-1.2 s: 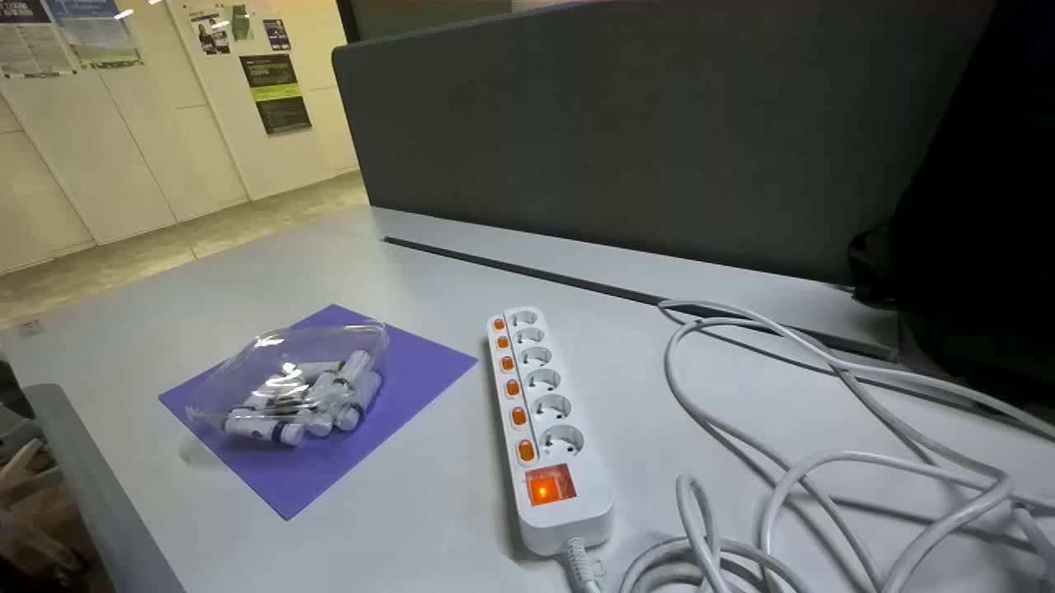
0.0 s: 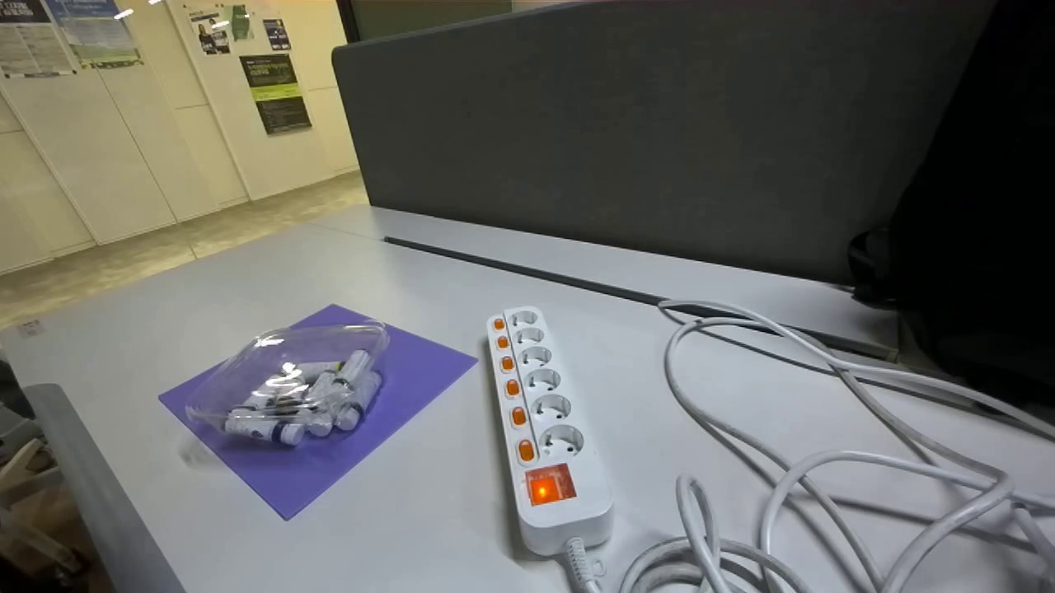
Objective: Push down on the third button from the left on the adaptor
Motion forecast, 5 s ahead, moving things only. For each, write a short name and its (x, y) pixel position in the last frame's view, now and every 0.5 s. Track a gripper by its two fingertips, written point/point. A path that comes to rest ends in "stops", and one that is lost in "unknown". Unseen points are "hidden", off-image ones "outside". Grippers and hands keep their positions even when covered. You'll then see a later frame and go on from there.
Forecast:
black robot gripper: outside (415, 59)/(483, 23) (449, 123)/(492, 101) (486, 191)/(501, 185) (489, 229)/(495, 226) (487, 275)/(494, 272) (496, 312)/(501, 309) (496, 325)/(502, 324) (496, 334)/(503, 332) (499, 344)/(506, 341) (498, 352)/(505, 350)

